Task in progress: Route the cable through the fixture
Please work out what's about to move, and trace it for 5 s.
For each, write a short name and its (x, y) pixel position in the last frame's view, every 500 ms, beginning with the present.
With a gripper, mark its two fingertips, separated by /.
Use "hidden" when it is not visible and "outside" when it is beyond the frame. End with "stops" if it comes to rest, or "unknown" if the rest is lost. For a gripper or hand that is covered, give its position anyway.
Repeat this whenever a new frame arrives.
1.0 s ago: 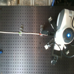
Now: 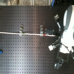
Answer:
white cable with colored marks: (31, 34) (32, 34) (32, 33) (33, 32) (32, 32) (31, 32) (31, 33) (31, 33) (30, 33) (30, 33) (31, 33)
robot's right gripper: (60, 38)/(60, 37) (61, 38)/(61, 37) (61, 36)/(61, 36) (62, 33)/(63, 32) (62, 33)/(62, 33) (59, 34)/(59, 33) (59, 34)/(59, 33) (57, 33)/(58, 32) (57, 33)/(57, 32) (56, 32)/(57, 32) (57, 30)/(57, 30)

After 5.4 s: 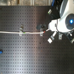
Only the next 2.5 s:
white cable with colored marks: (31, 33) (32, 33) (33, 33) (33, 33) (34, 33) (34, 33)
robot's right gripper: (57, 28)/(57, 28) (57, 28)/(58, 28) (58, 29)/(58, 29) (58, 29)/(58, 29) (58, 29)/(59, 29) (58, 28)/(59, 29)

